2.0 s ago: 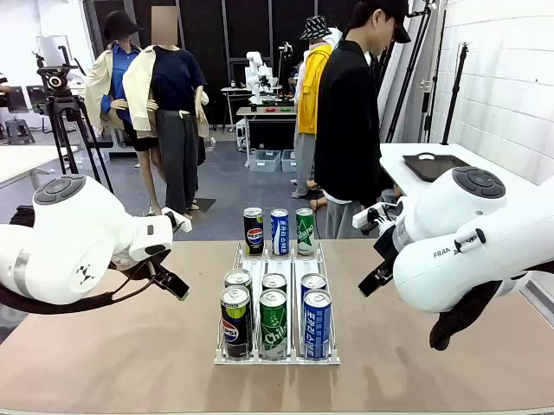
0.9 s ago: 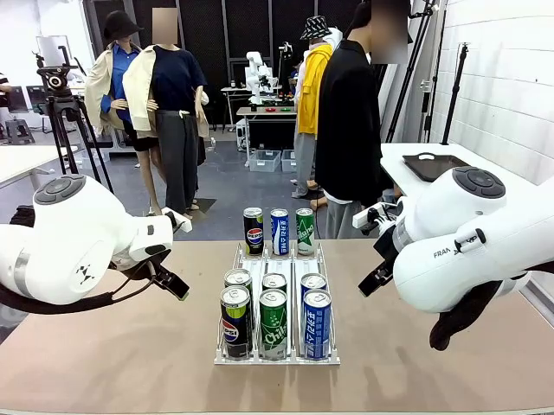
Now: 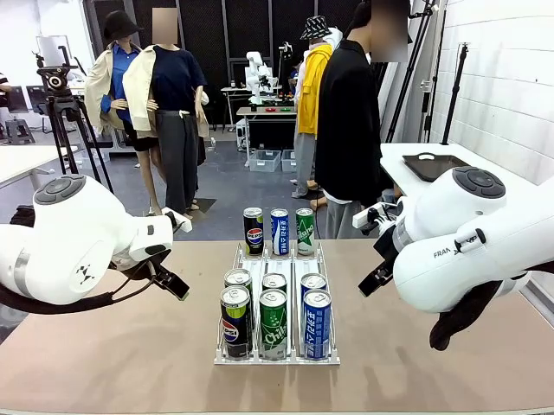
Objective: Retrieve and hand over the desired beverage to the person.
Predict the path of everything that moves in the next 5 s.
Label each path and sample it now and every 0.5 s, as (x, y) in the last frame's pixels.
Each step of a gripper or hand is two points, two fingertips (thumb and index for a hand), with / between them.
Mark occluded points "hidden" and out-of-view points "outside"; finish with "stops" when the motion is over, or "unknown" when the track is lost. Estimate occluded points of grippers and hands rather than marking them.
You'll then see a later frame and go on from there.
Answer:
black serving tray: (438, 168) (438, 168) (438, 168) (437, 167) (436, 154) (402, 148) (348, 152) (304, 159) (296, 174) (288, 188) (281, 193)
hand on the left: outside (375, 213)/(370, 220) outside (454, 159)/(456, 169) (442, 150)/(448, 163) (383, 143)/(384, 156) (309, 143)/(306, 160) (261, 150)/(254, 167) (252, 167)/(243, 182) (243, 181)/(232, 196) (237, 184)/(225, 200)
hand on the right: outside outside outside outside (426, 129)/(425, 139) (417, 124)/(417, 136) (389, 132)/(391, 147) (348, 148)/(357, 157) (343, 164)/(351, 176) (338, 177)/(345, 191) (331, 181)/(340, 197)
robot's left gripper: (182, 296)/(156, 278) (177, 270)/(153, 253) (150, 233)/(138, 224) (124, 197)/(109, 214) (87, 155)/(78, 186) (72, 186)/(66, 217) (57, 178)/(58, 211) stops
robot's right gripper: (391, 272)/(364, 292) (394, 247)/(367, 265) (402, 209)/(379, 217) (447, 199)/(433, 189) (491, 204)/(486, 182) (518, 207)/(520, 180) (515, 215)/(519, 188) stops

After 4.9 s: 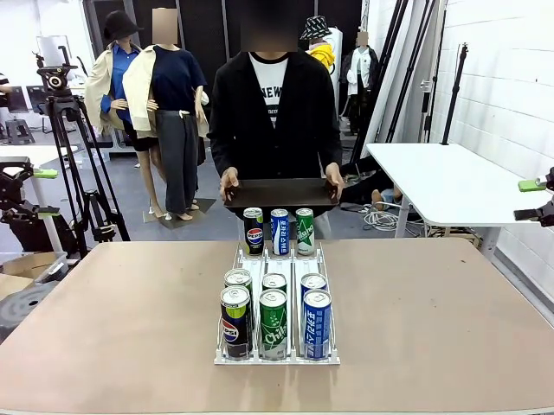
black serving tray: (281, 193) (281, 195) (282, 202) (283, 209) stops
blue Pocari Sweat can: (280, 232) (280, 232) (280, 232) (280, 232) (280, 232) (280, 221) (279, 183) (276, 150) stops
hand on the left: (236, 183)/(225, 200) (237, 185)/(225, 201) (253, 190)/(239, 204) (268, 195)/(253, 207) (289, 222)/(268, 232) (292, 218)/(271, 229) (290, 180)/(271, 194) (288, 148)/(269, 159) stops
hand on the right: (331, 181)/(339, 196) (330, 182)/(340, 199) (331, 192)/(341, 204) (332, 201)/(341, 210) (334, 201)/(342, 211) stops

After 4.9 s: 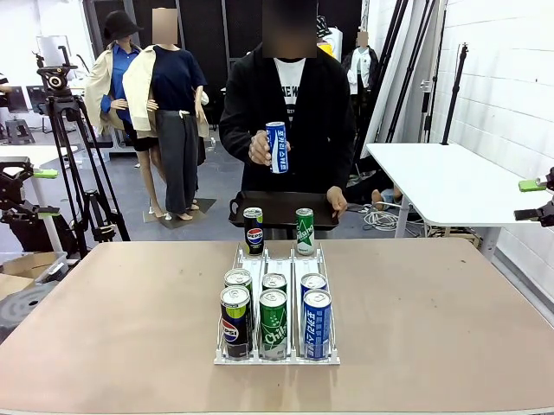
blue Pocari Sweat can: (277, 148) (277, 149) (277, 159) (280, 204) (281, 231) stops
hand on the left: (289, 146)/(270, 156) (289, 147)/(271, 158) (289, 156)/(271, 168) (292, 199)/(272, 214) (292, 225)/(271, 235) (272, 216)/(254, 227) (253, 207)/(237, 220) (234, 198)/(220, 212) (234, 197)/(220, 210) (237, 193)/(222, 207) (237, 192)/(222, 205)
robot's right gripper: (515, 216)/(519, 188) (515, 216)/(519, 188) (515, 216)/(519, 188) (515, 216)/(519, 188) (515, 216)/(519, 188) (515, 216)/(519, 188) (515, 216)/(519, 188) (515, 216)/(519, 188) (511, 212)/(519, 183) (499, 211)/(506, 183) (462, 221)/(460, 199)

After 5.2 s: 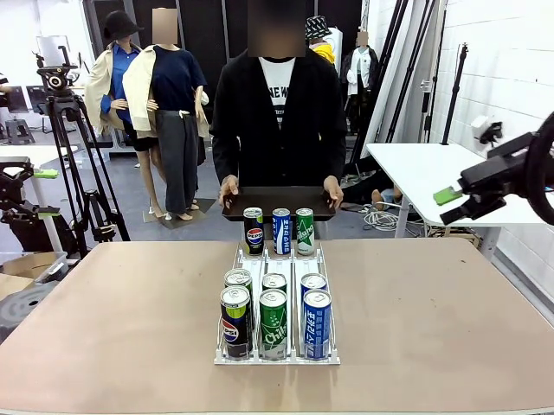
robot's right gripper: (446, 222)/(439, 202) (416, 220)/(401, 207) (395, 217)/(375, 213) (370, 229)/(341, 240) (355, 235)/(321, 253) (339, 243)/(300, 255) (341, 257)/(302, 269) (345, 276)/(306, 289) (343, 286)/(304, 300) (341, 294)/(303, 307) (340, 297)/(302, 310)

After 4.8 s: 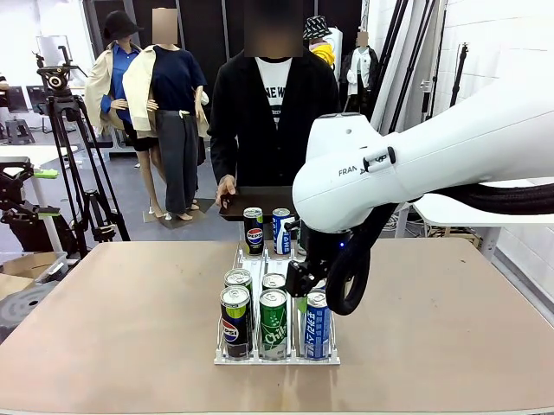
blue Pocari Sweat can: (317, 325) (317, 325) (317, 325) (319, 325) (319, 325) (319, 325) (326, 308) (342, 276) (377, 238) (432, 211) (473, 200)
blue Pocari Sweat can: (313, 306) (313, 306) (313, 306) (313, 306) (313, 306) (313, 306) (314, 318) (316, 324) stops
robot's right gripper: (340, 296)/(302, 309) (340, 299)/(303, 313) (338, 301)/(301, 314) (330, 307)/(307, 315) (330, 307)/(308, 315) (330, 307)/(307, 315) (335, 291)/(311, 297) (351, 261)/(325, 268) (375, 221)/(350, 229) (444, 186)/(423, 192) (491, 182)/(472, 186)

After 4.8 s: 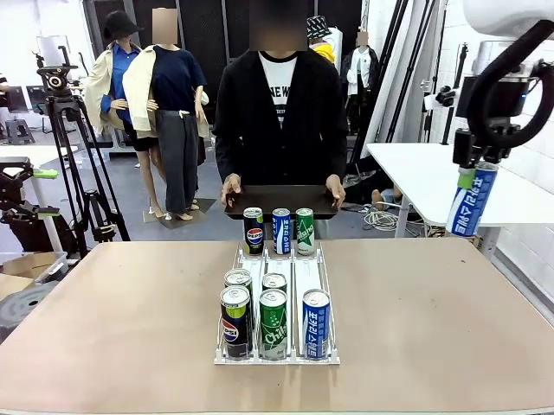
black serving tray: (281, 201) (282, 201) (282, 201) (282, 201) (282, 201) (283, 191) (284, 182) (285, 201) (285, 227) (283, 236) (283, 234)
blue Pocari Sweat can: (472, 200) (474, 200) (476, 201) (478, 201) (478, 201) (478, 201) (478, 201) (478, 202) (477, 202) (473, 192) (436, 172)
hand on the left: (239, 190)/(223, 203) (238, 189)/(224, 203) (238, 188)/(225, 203) (237, 187)/(225, 203) (237, 186)/(225, 203) (233, 178)/(222, 193) (225, 170)/(212, 184) (217, 185)/(201, 200) (208, 210)/(192, 225) (203, 219)/(186, 234) (199, 217)/(185, 233)
hand on the right: (334, 193)/(342, 203) (334, 193)/(342, 203) (335, 193)/(342, 203) (335, 193)/(342, 203) (335, 192)/(342, 203) (338, 179)/(346, 192) (349, 166)/(360, 183) (358, 183)/(374, 202) (363, 205)/(381, 226) (363, 213)/(383, 234) (364, 210)/(383, 232)
robot's right gripper: (480, 183)/(462, 187) (491, 183)/(473, 187) (490, 184)/(471, 188) (490, 184)/(471, 188) (490, 184)/(471, 188) (490, 184)/(471, 188) (490, 184)/(471, 188) (490, 184)/(471, 188) (490, 184)/(471, 188) (487, 179)/(469, 183) (448, 144)/(431, 150)

